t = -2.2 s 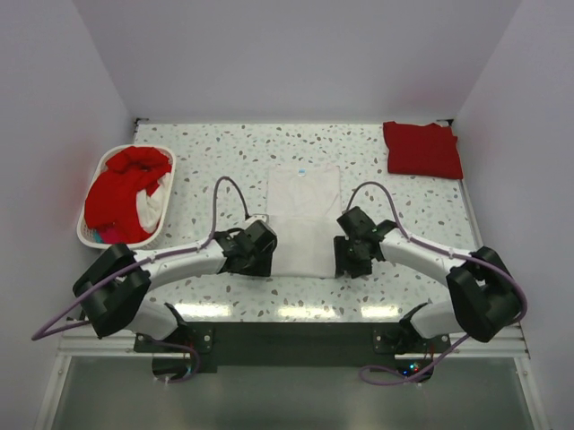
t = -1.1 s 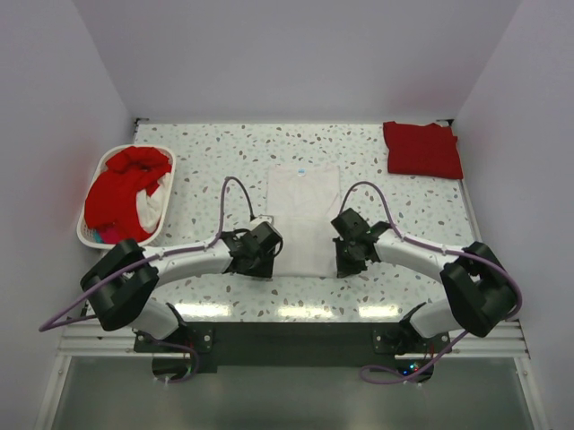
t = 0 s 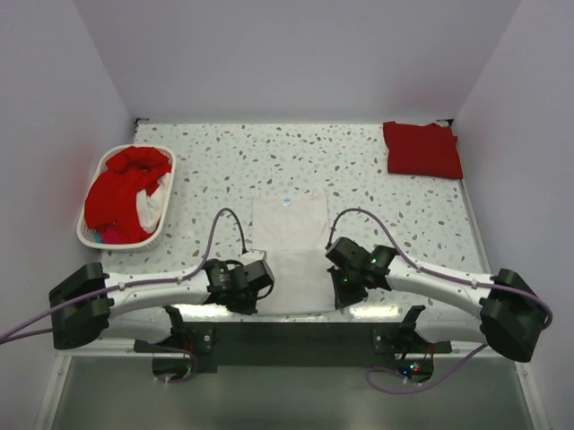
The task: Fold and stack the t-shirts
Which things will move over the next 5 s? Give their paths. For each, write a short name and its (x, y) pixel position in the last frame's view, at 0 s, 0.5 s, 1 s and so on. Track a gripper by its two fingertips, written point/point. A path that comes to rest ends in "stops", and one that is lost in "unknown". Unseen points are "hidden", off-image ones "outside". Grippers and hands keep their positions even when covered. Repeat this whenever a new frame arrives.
white t-shirt: (291, 254) (291, 256) (291, 241) (288, 221) (288, 225) (289, 249) (289, 282) (291, 278) (298, 269) stops
robot's left gripper: (250, 310)/(250, 310) (256, 299)/(256, 299) (249, 245)/(249, 245) (248, 212)/(248, 212) (257, 201)/(257, 201) (259, 258)/(259, 258) (253, 260)/(253, 260) (257, 253)/(257, 253) (263, 239)/(263, 239) (254, 233)/(268, 233) (278, 249)/(283, 250)
robot's right gripper: (337, 306)/(337, 306) (339, 286)/(339, 286) (332, 236)/(332, 236) (324, 203)/(324, 203) (320, 202)/(321, 202) (322, 257)/(322, 257) (332, 276)/(332, 276) (334, 265)/(334, 265) (340, 255)/(340, 255) (334, 233)/(346, 232) (314, 250)/(323, 251)

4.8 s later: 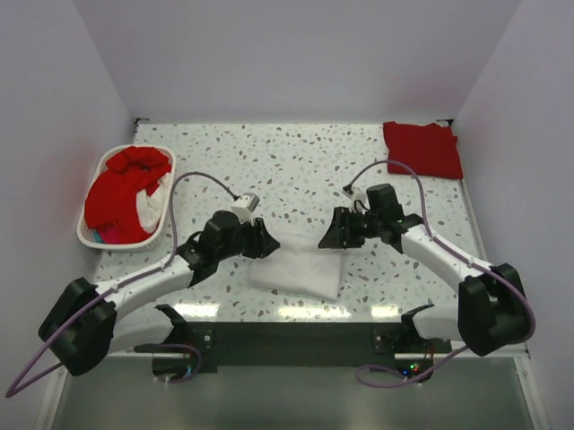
white t-shirt: (297, 265) (298, 263) (300, 255) (300, 255) (300, 257) (300, 257) (294, 254) (295, 254) (295, 254) (300, 250) (300, 249)
robot's left gripper: (271, 242)/(278, 243) (272, 241)/(276, 241) (268, 237)/(273, 237) (278, 244)/(283, 245) (261, 279)/(265, 278) (246, 267)/(259, 264) (238, 267)/(256, 263) (252, 244)/(266, 241) (262, 233)/(266, 231) (247, 232)/(256, 228) (292, 233)/(310, 244)
robot's right gripper: (319, 245)/(329, 245) (313, 244)/(322, 246) (322, 221)/(329, 225) (318, 245)/(324, 248) (325, 269)/(332, 275) (287, 273)/(295, 274) (271, 269)/(276, 278) (272, 231)/(282, 234) (314, 219)/(323, 227) (324, 215)/(333, 223) (358, 212)/(385, 220)

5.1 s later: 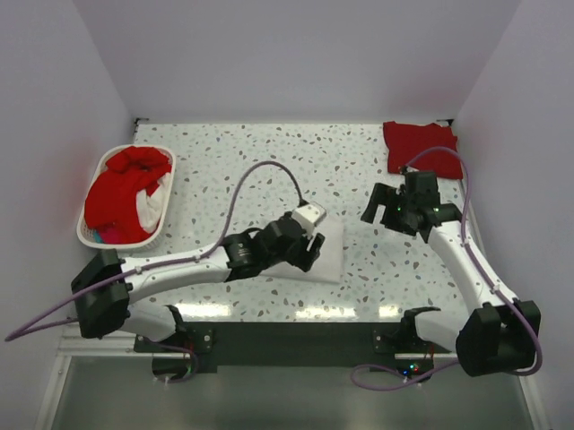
white t-shirt: (300, 249) (300, 249) (302, 248) (304, 247) (305, 246) (311, 242) (334, 207) (365, 171) (408, 147) (414, 145) (418, 145)
robot's left gripper: (301, 240)/(318, 254) (329, 269)/(338, 284) (334, 279)/(336, 281) (333, 277)/(333, 277) (333, 276)/(335, 278) (313, 228)/(334, 247) (231, 188)/(262, 195) (209, 200)/(240, 204) (210, 203)/(241, 208) stops
robot's right gripper: (363, 218)/(391, 227) (373, 242)/(403, 252) (361, 251)/(387, 261) (332, 248)/(349, 264) (333, 257)/(334, 258) (343, 235)/(344, 235) (361, 186)/(361, 186) (389, 146)/(390, 146) (436, 133)/(437, 133) (445, 127)/(445, 127) (453, 131)/(454, 131)

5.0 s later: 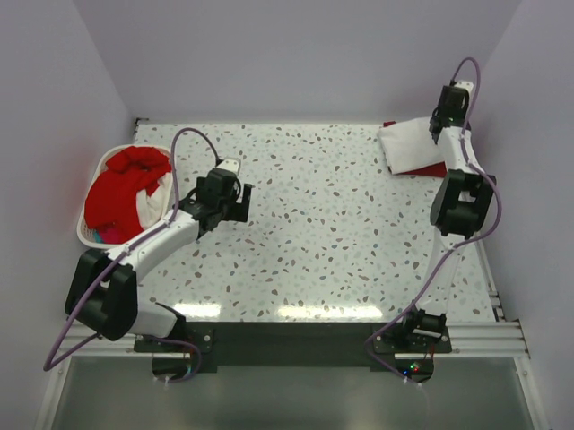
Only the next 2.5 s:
robot's left gripper: (212, 205)/(242, 210) (212, 205)/(242, 210) (205, 194)/(238, 197) (160, 191)/(197, 188) (136, 220)/(171, 213) (144, 230)/(177, 220)
robot's right gripper: (453, 131)/(454, 131) (432, 140)/(460, 143) (395, 133)/(429, 139) (425, 194)/(465, 200) (423, 227)/(461, 231) (421, 233)/(459, 237)

